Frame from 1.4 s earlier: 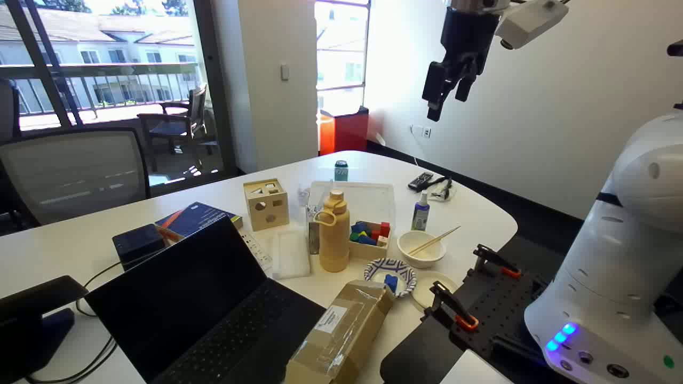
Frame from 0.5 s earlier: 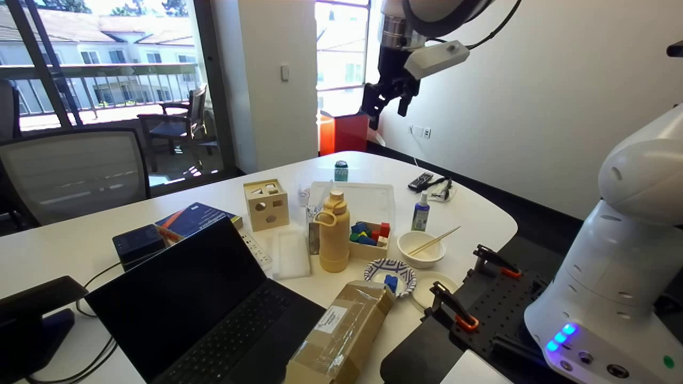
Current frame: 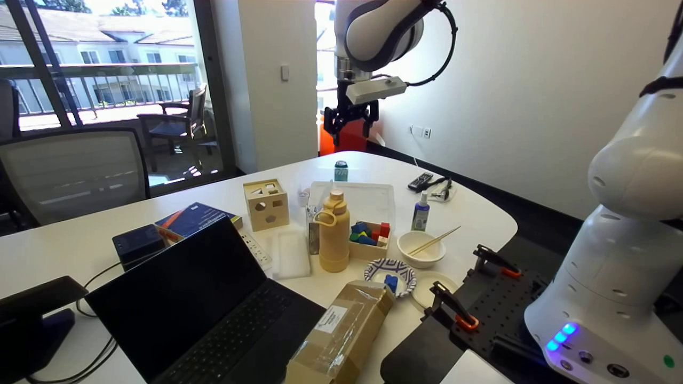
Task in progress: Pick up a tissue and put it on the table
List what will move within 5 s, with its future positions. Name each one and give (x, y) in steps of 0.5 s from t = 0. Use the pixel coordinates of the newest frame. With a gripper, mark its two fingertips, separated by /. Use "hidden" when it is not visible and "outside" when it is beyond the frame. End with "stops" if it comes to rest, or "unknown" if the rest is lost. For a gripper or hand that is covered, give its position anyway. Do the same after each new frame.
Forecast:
white tissue: (323, 198) (323, 198) (323, 198) (323, 198) (324, 198) (324, 195) (322, 183) (332, 162) (361, 168) (380, 212) (382, 237)
gripper: (363, 136)/(337, 144) (348, 164)/(323, 170) (340, 174)/(315, 178) (345, 179)/(320, 183) (338, 187)/(325, 189) (330, 188)/(330, 188) (322, 167)/(321, 167) (332, 137)/(331, 138) (386, 146)/(386, 146) (406, 195)/(406, 195) (386, 213)/(386, 213)

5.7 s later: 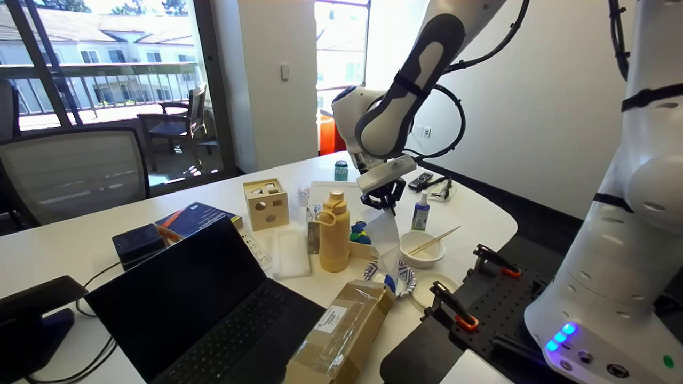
white tissue: (385, 242) (394, 229) (402, 215) (431, 197) (467, 197) (475, 198) (459, 219) (459, 234) (461, 236) (448, 222) (444, 215)
gripper: (392, 215)/(391, 215) (403, 209)/(403, 210) (417, 198)/(417, 198) (447, 178)/(447, 178) (480, 176)/(480, 176) (486, 177)/(485, 177) (462, 199)/(462, 199) (457, 222)/(457, 222) (456, 224)/(456, 223) (447, 199)/(447, 199) (448, 193)/(448, 193)

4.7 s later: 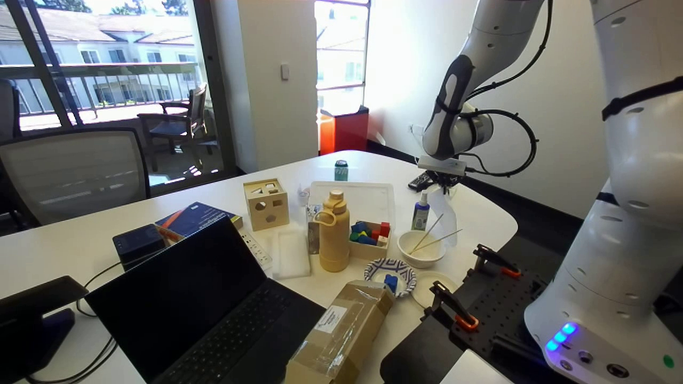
white tissue: (442, 217) (446, 215) (471, 226) (475, 240) (470, 244) (469, 244) (470, 244) (470, 244) (470, 244) (470, 246) (464, 247)
gripper: (444, 192)/(444, 192) (455, 199)/(455, 198) (487, 212)/(487, 212) (487, 230)/(487, 229) (482, 238)/(482, 238) (490, 237)/(474, 234) (500, 227)/(474, 223) (510, 234)/(484, 228) (504, 241)/(478, 235) (503, 246)/(479, 240) (497, 250)/(474, 243)

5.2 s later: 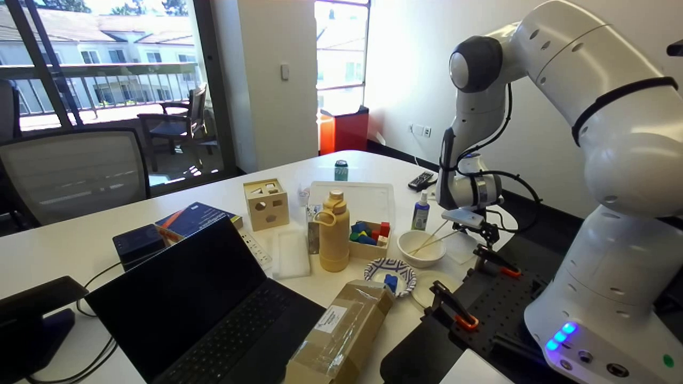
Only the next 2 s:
gripper: (490, 249)/(467, 242) (477, 247)/(455, 239) (476, 247)/(454, 238) (478, 239)/(456, 230) (484, 219)/(461, 210)

